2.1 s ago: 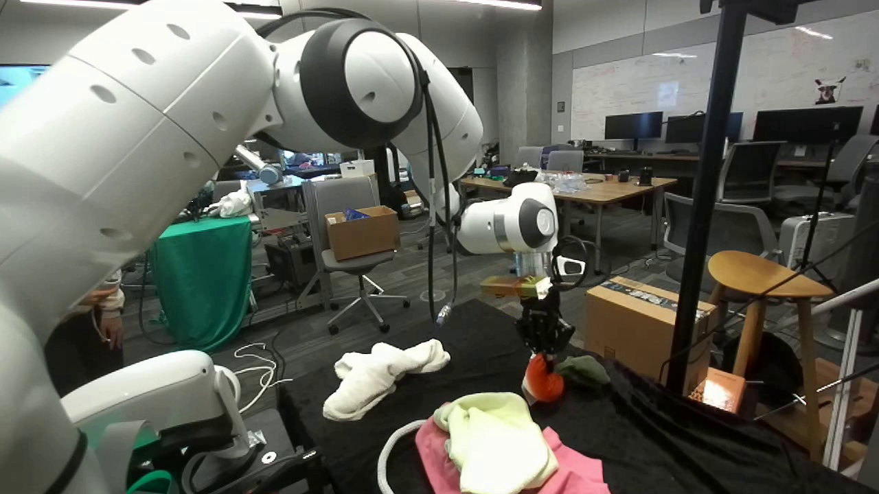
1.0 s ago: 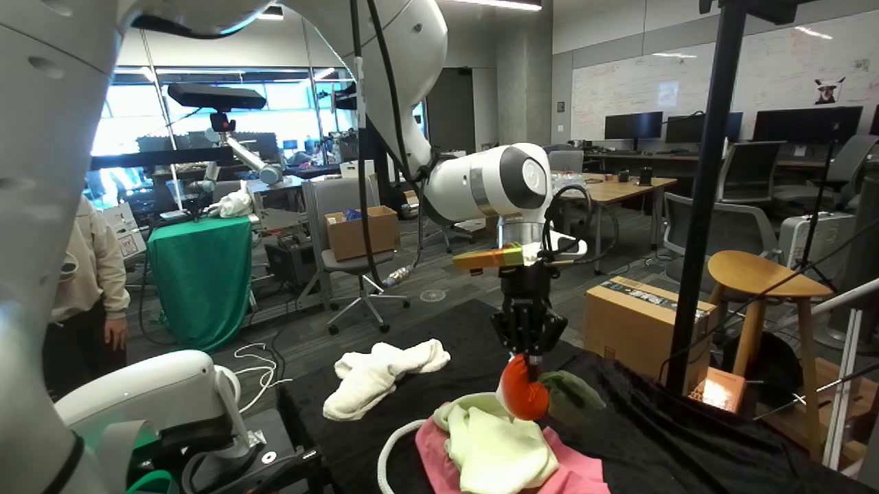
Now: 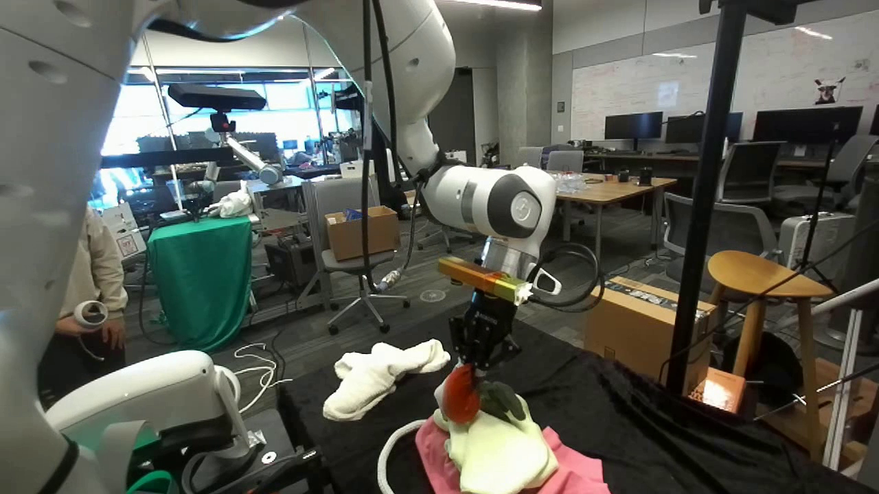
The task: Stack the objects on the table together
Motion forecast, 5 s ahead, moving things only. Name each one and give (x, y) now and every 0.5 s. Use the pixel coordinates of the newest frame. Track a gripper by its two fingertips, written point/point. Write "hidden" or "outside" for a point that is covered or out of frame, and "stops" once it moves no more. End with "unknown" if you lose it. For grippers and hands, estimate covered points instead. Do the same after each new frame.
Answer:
orange plush vegetable with green leaves: (477, 398) (493, 413) (510, 429) stops
gripper: (470, 389)/(465, 386) (482, 431)/(477, 428) (494, 436)/(488, 431) (504, 437)/(477, 415) (513, 406)/(470, 377) (550, 399)/(507, 369) (595, 444)/(550, 401) outside/(596, 456) outside outside outside

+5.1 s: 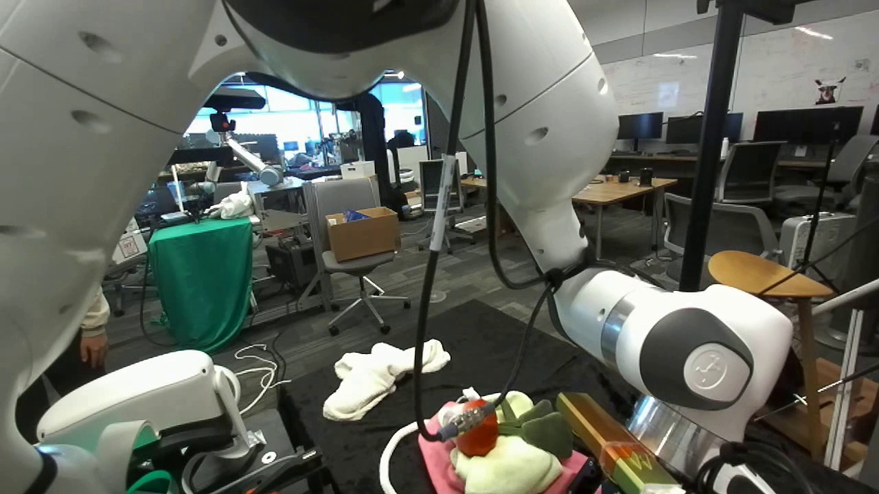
yellow cloth: hidden hidden hidden hidden hidden hidden hidden (619, 457) (590, 440) (534, 425) (488, 383)
gripper: outside outside outside outside outside outside outside (638, 429)/(632, 426) (585, 375)/(579, 373) (546, 345)/(540, 343) (497, 299)/(492, 298)

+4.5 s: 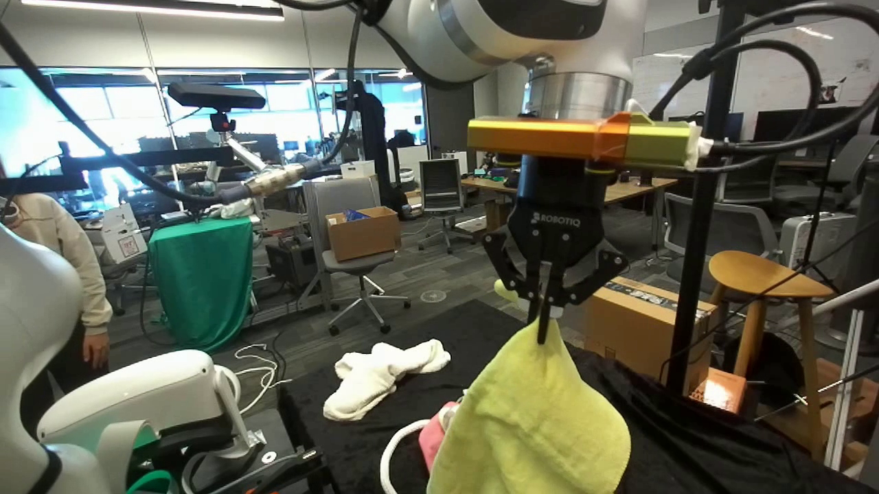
yellow cloth: (530, 424) (485, 383) (453, 387) (455, 405) (457, 413) (458, 416) (459, 419) (455, 422) (452, 426) stops
gripper: (543, 342)/(537, 340) (493, 297)/(489, 296) (451, 300)/(447, 300) (460, 333)/(457, 333) (477, 365)/(474, 364) (507, 372)/(487, 364) (528, 364)/(484, 348) (525, 329)/(480, 318) (494, 324)/(450, 319) (484, 349)/(437, 346) (469, 391)/(419, 387)

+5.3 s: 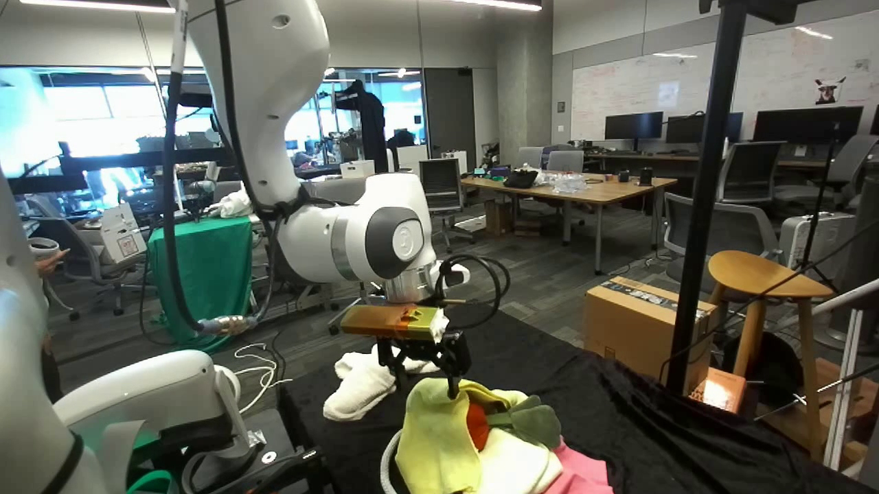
gripper: (453, 393)/(405, 387) (428, 361)/(385, 362) (417, 328)/(378, 337) (391, 331)/(354, 340) (393, 336)/(358, 346) (394, 339)/(361, 346) (383, 346)/(353, 347) (379, 348)/(349, 345) (398, 350)/(367, 346) (400, 361)/(369, 355) (399, 365)/(372, 359)

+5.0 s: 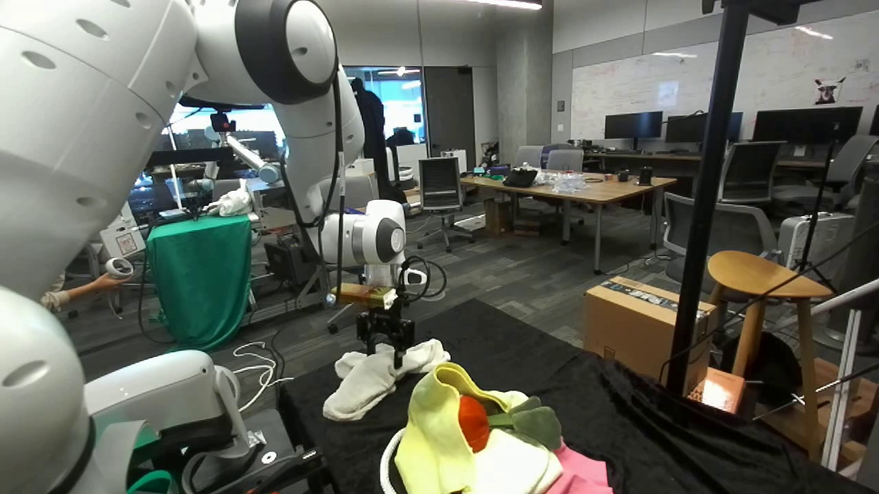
yellow cloth: (442, 425) (442, 425) (442, 425) (442, 426) (444, 428) (443, 434) (443, 441) stops
white towel: (379, 376) (380, 376) (380, 377) (384, 376) (400, 374) (415, 388) (430, 403) (442, 414) stops
gripper: (399, 365)/(372, 359) (392, 369)/(384, 366) (389, 371)/(387, 370) (392, 353)/(390, 353) (420, 333)/(417, 332) (464, 333)/(461, 333) (474, 384)/(471, 383) (454, 422)/(451, 422) (459, 421)/(442, 416) (453, 381)/(410, 373) (434, 333)/(386, 331)

